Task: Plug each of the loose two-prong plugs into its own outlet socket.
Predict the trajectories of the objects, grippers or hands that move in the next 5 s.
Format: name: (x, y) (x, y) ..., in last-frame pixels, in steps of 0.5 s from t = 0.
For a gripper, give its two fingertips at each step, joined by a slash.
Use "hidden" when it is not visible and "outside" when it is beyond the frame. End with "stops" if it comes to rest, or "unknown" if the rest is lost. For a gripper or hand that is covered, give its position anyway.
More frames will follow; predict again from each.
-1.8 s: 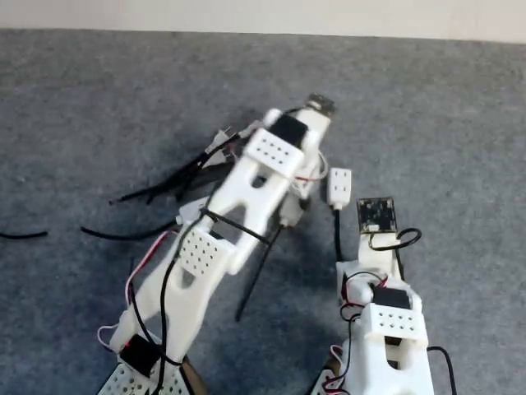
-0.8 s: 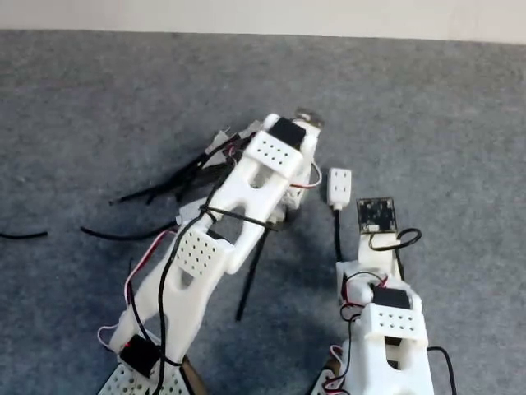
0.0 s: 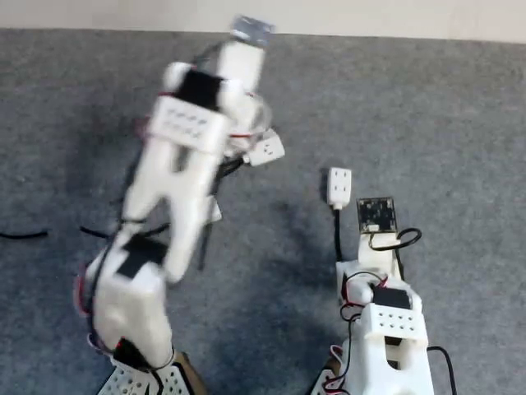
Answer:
white outlet socket with black cord: (212, 189) hidden hidden hidden (198, 287) stops
white outlet socket with black cord: (233, 165) (233, 165) (233, 165) (233, 165) (233, 165) (233, 165) (233, 165) (233, 165) (220, 150) (202, 125) (179, 91)
white two-prong plug with black cord: (179, 180) (179, 180) (179, 180) (179, 180) (179, 180) (179, 180) (179, 180) (179, 179) hidden (161, 137) (147, 110)
white two-prong plug with black cord: hidden (193, 162) (193, 162) (193, 162) (193, 162) (193, 162) (193, 162) (196, 162) hidden (175, 147) (175, 147)
white two-prong plug with black cord: hidden (219, 149) (219, 149) (219, 149) (219, 149) (219, 149) (219, 149) (225, 155) (216, 148) (209, 137) (203, 139)
left gripper: (204, 148)/(230, 156) (182, 245)/(196, 270) (197, 265)/(209, 288) (194, 245)/(212, 270) (191, 225)/(215, 251) (148, 174)/(177, 184) (160, 166)/(187, 174) (179, 165)/(205, 174) (184, 155)/(201, 161) (177, 126)/(190, 130) (160, 88)/(173, 91)

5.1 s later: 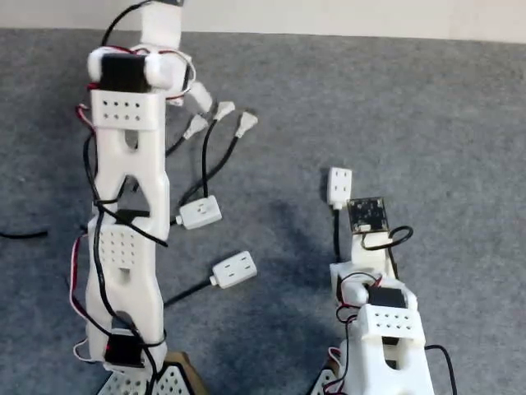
white outlet socket with black cord: (174, 84) (205, 142) (270, 189) (256, 219) (262, 228) (273, 233) (270, 219) hidden (144, 184) stops
white two-prong plug with black cord: (143, 104) hidden (238, 197) (228, 221) (241, 231) hidden (229, 230) stops
left gripper: (156, 81)/(169, 83) (201, 136)/(214, 141) (263, 183)/(275, 190) (263, 191)/(279, 201) (281, 210)/(300, 221) (284, 226)/(300, 237) (230, 184)/(245, 191) (143, 143)/(162, 146) (153, 158)/(176, 163) (201, 179)/(227, 188) (230, 206)/(253, 216)
right gripper: (360, 290)/(372, 290) (419, 278)/(431, 281) (413, 281)/(424, 285) (406, 278)/(417, 281) (412, 281)/(424, 283) (413, 281)/(425, 284) (409, 281)/(420, 283) (405, 281)/(416, 283) (403, 281)/(414, 282) (403, 281)/(414, 282) (391, 286)/(403, 286)

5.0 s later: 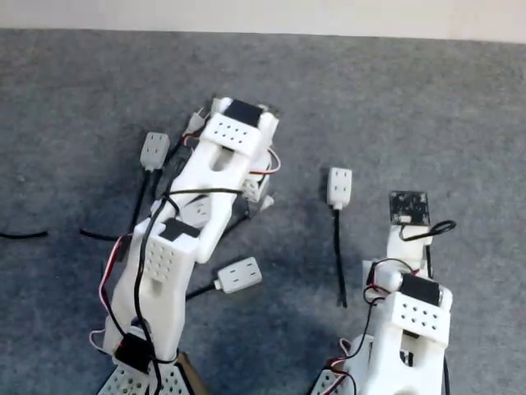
white outlet socket with black cord: (203, 290) (203, 290) (203, 290) (212, 304) stops
white two-prong plug with black cord: (229, 230) (225, 227) (243, 212) (291, 279) (291, 281) (291, 281) (291, 281) (291, 281) (291, 281) (291, 284) (288, 301)
left gripper: (230, 206)/(253, 216) (242, 217)/(263, 230) (264, 198)/(275, 204) (327, 267)/(334, 276) (322, 258)/(337, 278) (131, 148)/(166, 148) (111, 237)/(143, 229) (117, 271)/(149, 263) (119, 265)/(151, 258) stops
right gripper: (391, 286)/(403, 286) (391, 286)/(403, 286) (394, 286)/(405, 286) (442, 293)/(452, 299) (438, 290)/(448, 295) (404, 276)/(416, 278) (349, 271)/(367, 261) (319, 280)/(334, 259) (319, 291)/(322, 265) (316, 296)/(319, 272) (315, 311)/(316, 292)

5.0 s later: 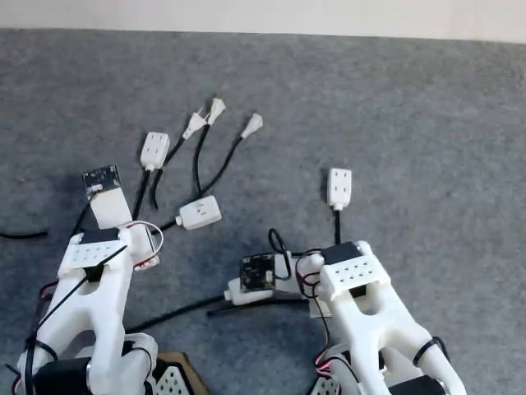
white outlet socket with black cord: (211, 300) (210, 295) (209, 290) stops
white two-prong plug with black cord: (288, 301) (287, 299) (286, 297) (273, 260) (250, 200) (228, 140) (224, 152) (233, 167) hidden hidden (281, 213)
left gripper: (119, 263)/(151, 257) (119, 263)/(151, 257) (119, 263)/(151, 257) (116, 252)/(155, 244) (111, 234)/(161, 222) (105, 216)/(168, 201) (136, 245)/(210, 234) (138, 244)/(212, 233) (138, 243)/(211, 229) (137, 242)/(210, 227) (134, 241)/(208, 225)
right gripper: (315, 311)/(316, 292) (314, 310)/(316, 292) (313, 310)/(315, 292) (293, 283)/(300, 269) (262, 240)/(275, 230) (230, 196)/(250, 191) (222, 213)/(242, 209) (219, 225)/(238, 224) (231, 241)/(250, 238) (242, 243)/(261, 241) (256, 245)/(274, 247)

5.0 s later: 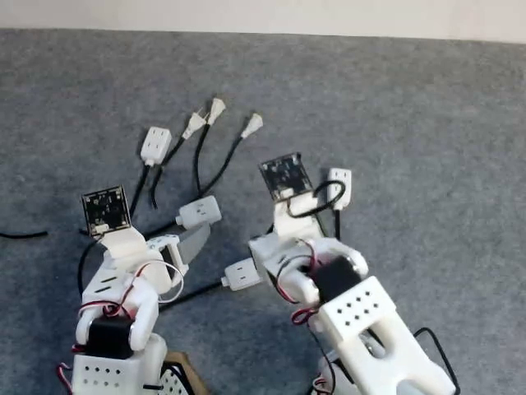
white outlet socket with black cord: (209, 288) (209, 288) (209, 288) (210, 290) (214, 293) (224, 301) (224, 301) (224, 301) (224, 301) (225, 301) (229, 301)
white two-prong plug with black cord: (281, 212) (280, 217) (279, 222) (281, 227) (285, 239) (287, 241) (287, 243) (286, 242) (286, 244) (287, 243) (291, 240)
left gripper: (134, 241)/(208, 225) (134, 241)/(208, 225) (134, 241)/(208, 225) (134, 241)/(208, 225) (134, 241)/(208, 225) (135, 242)/(211, 228) (138, 237)/(212, 230) (174, 247)/(220, 260) (214, 270)/(247, 283) (239, 283)/(263, 300) (246, 279)/(266, 295)
right gripper: (256, 245)/(275, 247) (255, 247)/(273, 249) (254, 249)/(272, 252) (256, 252)/(273, 256) (258, 259)/(276, 261) (269, 248)/(302, 241) (310, 200)/(360, 191) (365, 206)/(429, 201) (358, 242)/(408, 241) (358, 239)/(410, 237) (352, 239)/(405, 235)

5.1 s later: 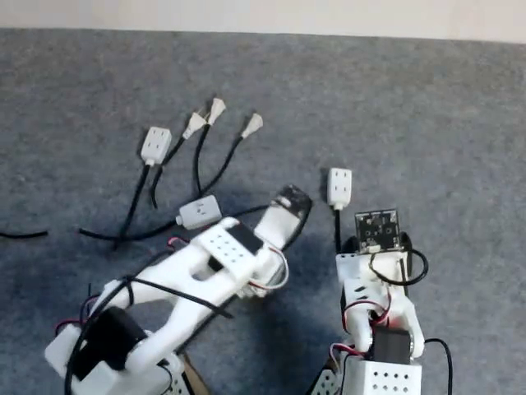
white outlet socket with black cord: (230, 300) (153, 230) hidden hidden hidden (7, 221) stops
left gripper: (248, 278)/(266, 293) (145, 196)/(171, 199) outside outside outside (95, 130)/(130, 120) (108, 138)/(142, 131) (125, 148)/(156, 145) (128, 139)/(159, 137) (144, 142)/(176, 142) (130, 147)/(162, 146)

